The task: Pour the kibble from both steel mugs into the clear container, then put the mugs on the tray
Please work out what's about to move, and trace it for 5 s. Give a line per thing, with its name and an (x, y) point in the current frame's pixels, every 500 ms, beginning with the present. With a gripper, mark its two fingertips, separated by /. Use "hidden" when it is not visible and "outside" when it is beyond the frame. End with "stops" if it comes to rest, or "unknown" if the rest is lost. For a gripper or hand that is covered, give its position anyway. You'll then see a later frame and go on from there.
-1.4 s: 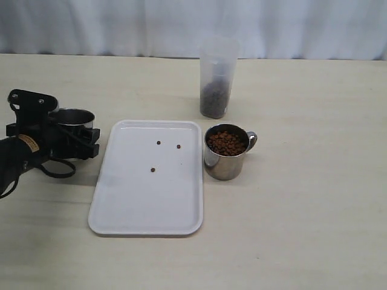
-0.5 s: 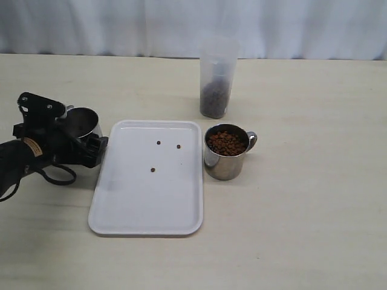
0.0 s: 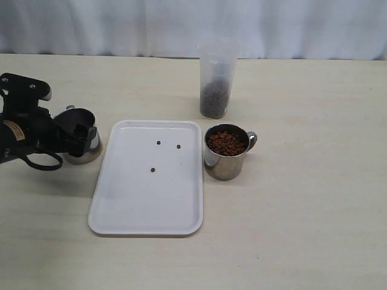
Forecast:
robot's left gripper: (57, 120)/(91, 131) (28, 97)/(68, 108) outside outside outside stops
robot's right gripper: outside outside outside outside outside outside outside outside (383, 149)/(386, 149) (268, 195)/(271, 193) (232, 201)/(257, 184)

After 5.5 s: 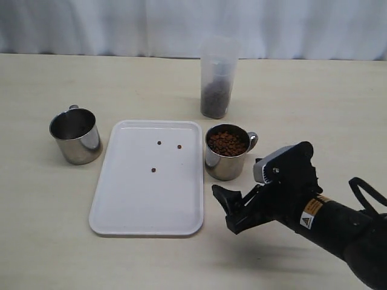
steel mug with handle: (228, 152) (228, 152) (228, 152) (228, 152) (228, 151) (229, 150) (231, 148) (231, 148) (232, 148) stops
robot's right gripper: (219, 186)/(250, 166) (213, 171)/(245, 154) (218, 175)/(249, 156) (212, 164)/(243, 146) (216, 161)/(247, 145) (214, 162)/(245, 146) (214, 157)/(246, 142) (215, 156)/(246, 142) (215, 156)/(246, 142) (218, 151)/(251, 138) (218, 150)/(251, 137)

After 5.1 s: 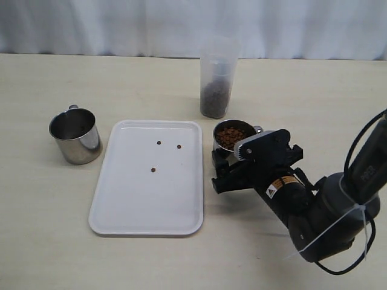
steel mug with handle: (235, 146) (235, 146) (233, 146) (255, 123) (277, 100) (281, 51) (268, 15) (262, 15) (257, 11) (248, 10) (245, 10)
robot's right gripper: (219, 152)/(251, 139) (215, 159)/(245, 145) (209, 153)/(239, 140) (212, 151)/(239, 140) (247, 121)/(279, 112) (264, 56)/(295, 42) (247, 25)/(274, 4) (250, 26)/outside (243, 18)/outside (236, 22)/outside (239, 21)/outside

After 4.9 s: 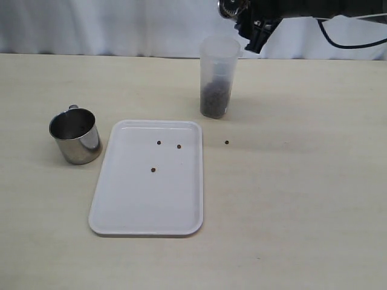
steel mug with handle: (246, 9) (243, 12) (243, 11) (243, 11) (242, 13) (238, 16) (235, 17) (234, 16) (233, 14) (232, 14) (230, 15)
robot's right gripper: (238, 21)/outside (238, 27)/outside (241, 28)/outside (243, 23)/outside (244, 22)/outside (238, 31)/outside (238, 31)/outside (239, 28)/outside (240, 27)/outside (237, 24)/outside (236, 31)/(223, 1)

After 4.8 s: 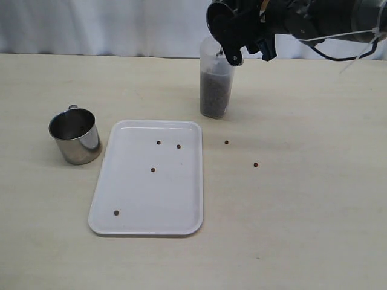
steel mug with handle: (230, 16) (228, 14) (227, 12) (225, 9) (224, 7) (222, 5) (220, 5) (221, 4) hidden hidden (334, 64)
robot's right gripper: (236, 29)/outside (235, 28)/outside (233, 23)/outside (232, 18)/outside (233, 8)/outside (232, 4)/outside (229, 0)/outside outside outside outside (315, 99)/(345, 85)

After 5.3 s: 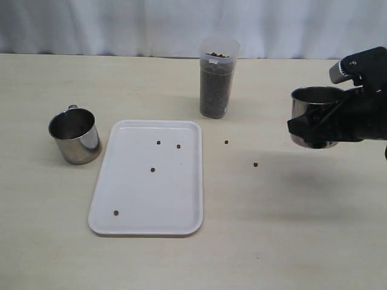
steel mug with handle: (316, 117) (278, 144) (219, 153) (238, 129) (250, 120) (206, 140) (175, 153) (164, 154) stops
robot's right gripper: (292, 128)/(319, 118) (251, 159)/(273, 142) (190, 170)/(208, 147) (224, 143)/(249, 125) (230, 125)/(261, 116) (187, 153)/(211, 134) (156, 172)/(174, 148) (149, 167)/(166, 145) (147, 168)/(167, 143) (146, 163)/(166, 137) (151, 167)/(172, 140)

